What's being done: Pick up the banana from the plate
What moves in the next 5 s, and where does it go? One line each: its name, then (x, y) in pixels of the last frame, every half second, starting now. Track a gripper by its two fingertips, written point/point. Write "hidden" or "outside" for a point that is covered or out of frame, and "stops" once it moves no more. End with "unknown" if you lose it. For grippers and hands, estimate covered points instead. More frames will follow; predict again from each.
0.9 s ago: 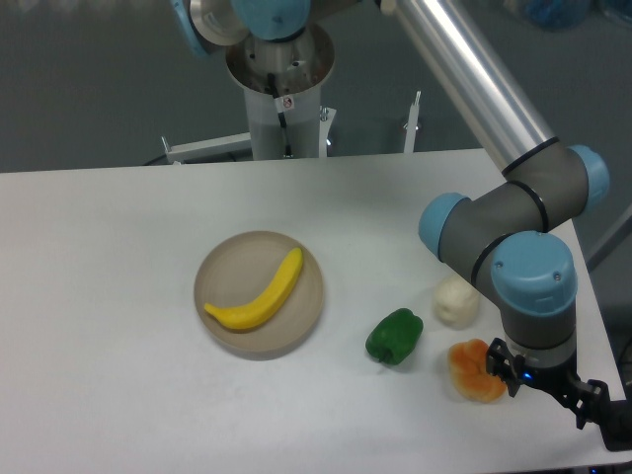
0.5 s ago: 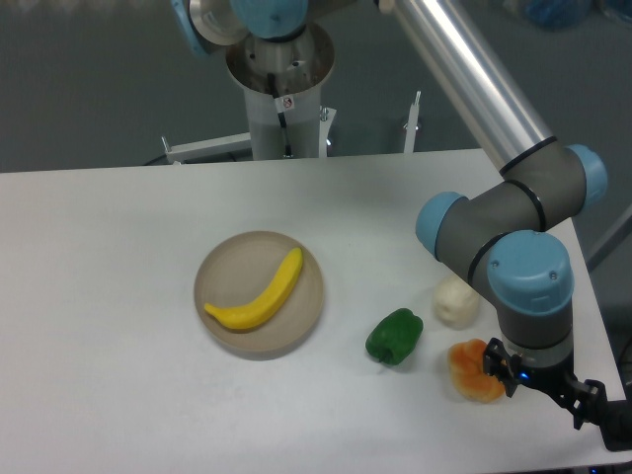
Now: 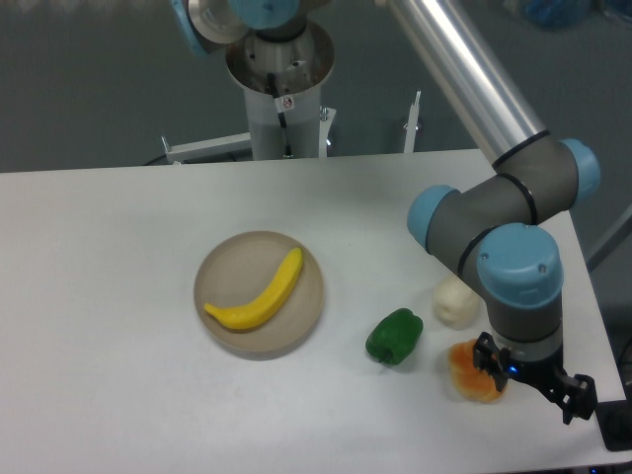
yellow banana: (263, 299) (263, 299) (263, 299) (263, 299) (263, 299) (263, 299) (263, 299) (263, 300) (266, 303) (273, 306) (311, 309)
gripper: (567, 418)/(504, 387) (535, 382)/(475, 353) (477, 327)/(419, 306) (375, 302)/(323, 281) (329, 291)/(281, 267) (305, 293)/(261, 268) (301, 300)/(258, 276) (301, 303)/(259, 280) (288, 300)/(273, 292) (290, 302)/(275, 294) (336, 305)/(318, 298)

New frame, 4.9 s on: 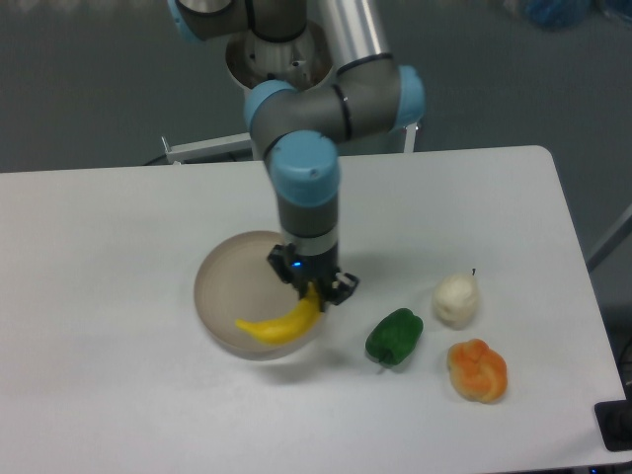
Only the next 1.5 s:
yellow banana: (296, 312) (363, 299) (413, 274) (446, 263)
gripper: (322, 306)/(305, 298) (393, 294)/(376, 286) (437, 274)/(420, 264) (476, 264)/(458, 254)

